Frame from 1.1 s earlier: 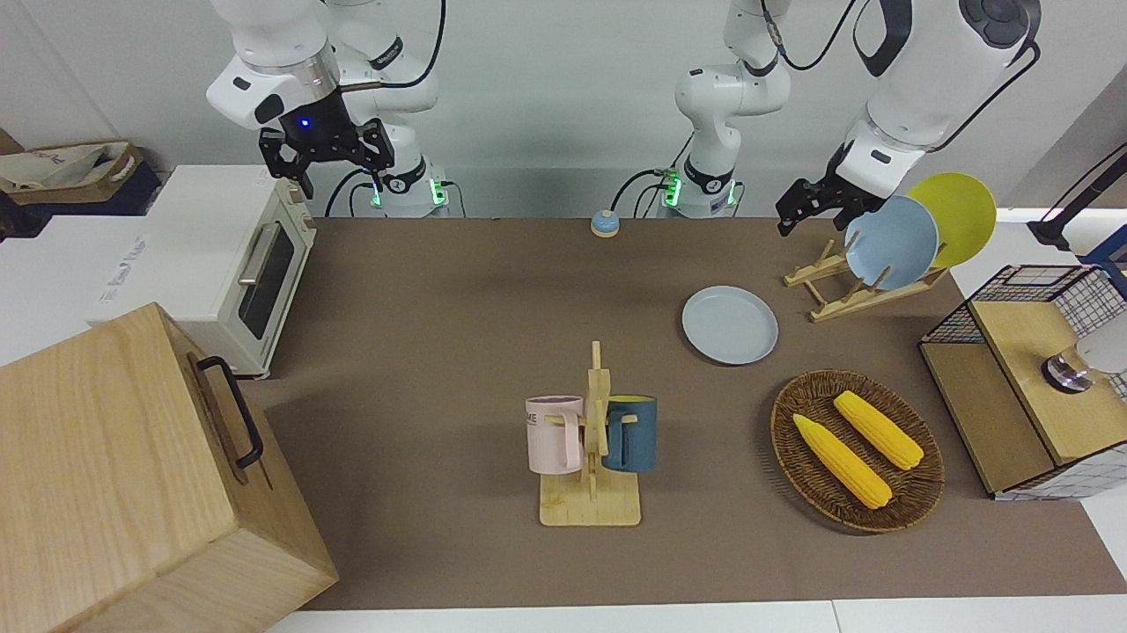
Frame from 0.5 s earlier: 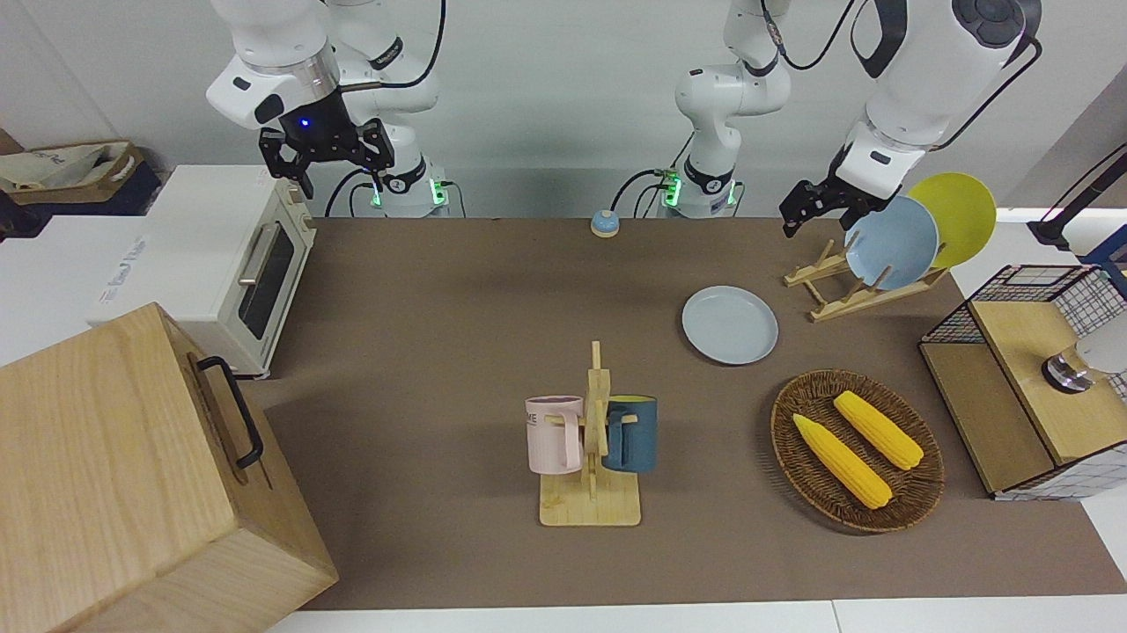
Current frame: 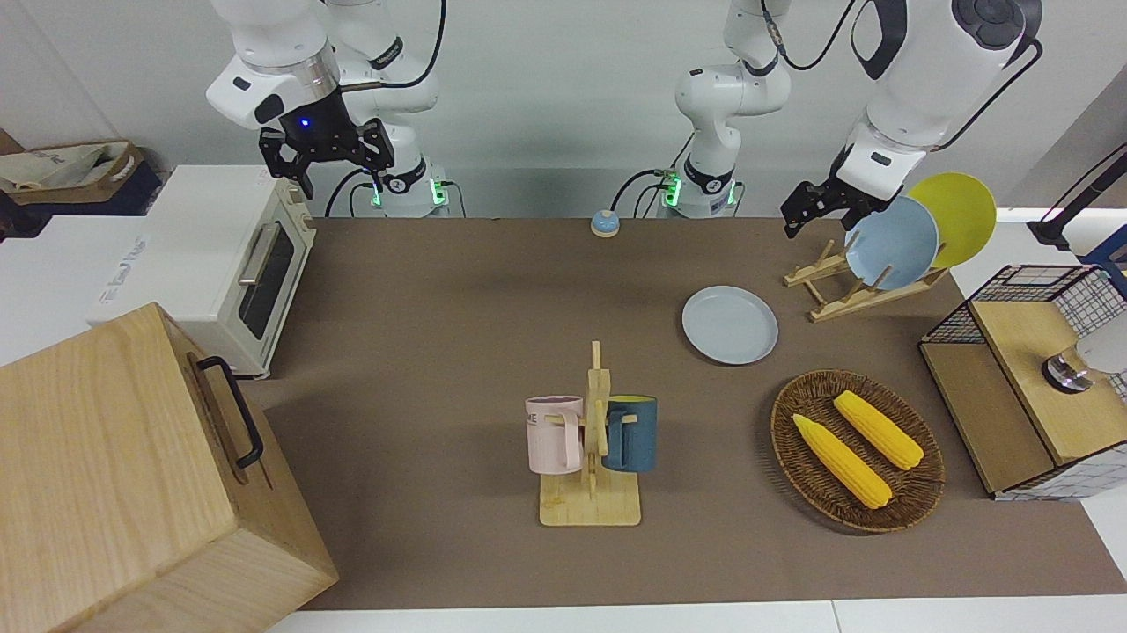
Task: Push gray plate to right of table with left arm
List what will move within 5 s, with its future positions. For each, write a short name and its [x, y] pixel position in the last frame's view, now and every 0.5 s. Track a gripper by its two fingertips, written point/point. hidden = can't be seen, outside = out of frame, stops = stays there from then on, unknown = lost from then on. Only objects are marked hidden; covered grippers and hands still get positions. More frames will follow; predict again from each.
gray plate: [729, 325] [729, 325] [729, 325] [730, 325] [734, 321] [736, 319] [735, 319] [734, 320] [670, 324] [601, 329] [556, 331]
robot's left gripper: [791, 233]/[843, 226] [778, 273]/[827, 265] [760, 304]/[804, 296] [754, 312]/[794, 304] [763, 312]/[781, 308] [771, 311]/[775, 310] [771, 311]/[775, 310] [770, 311]/[773, 311] [704, 319]/[708, 318] [627, 321]/[630, 320] [589, 317]/[592, 316]

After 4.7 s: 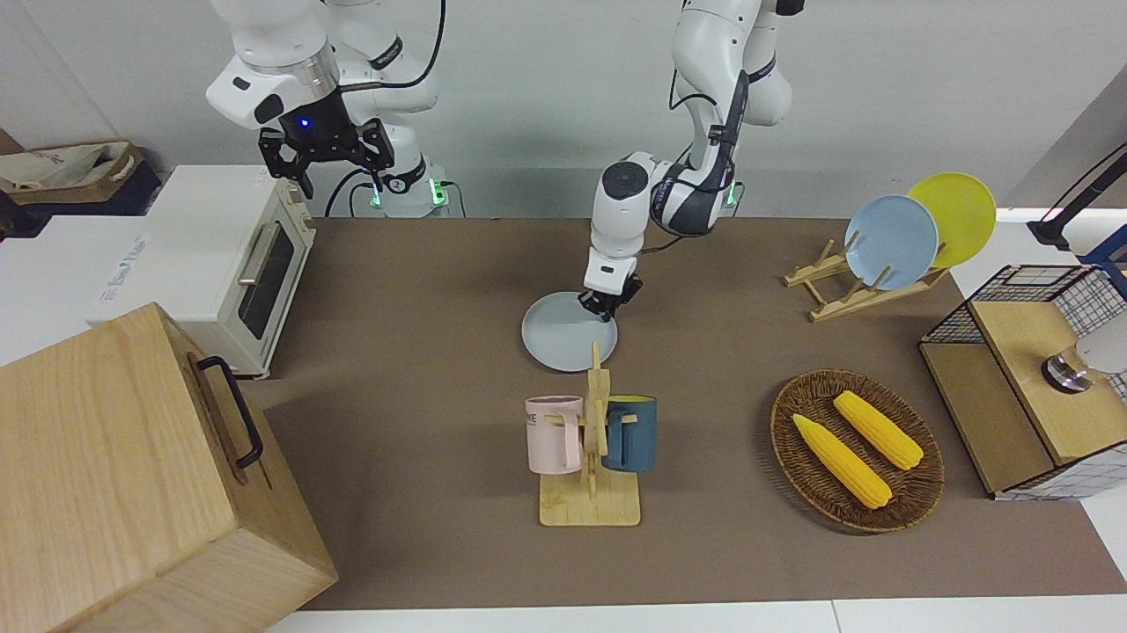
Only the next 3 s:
gray plate: [569, 331] [546, 331] [531, 331] stops
robot's left gripper: [606, 319]/[609, 317] [574, 316]/[577, 315] [568, 316]/[571, 315] [564, 316]/[568, 314] [555, 321]/[577, 311] [579, 314]/[621, 298] [681, 282]/[729, 273]

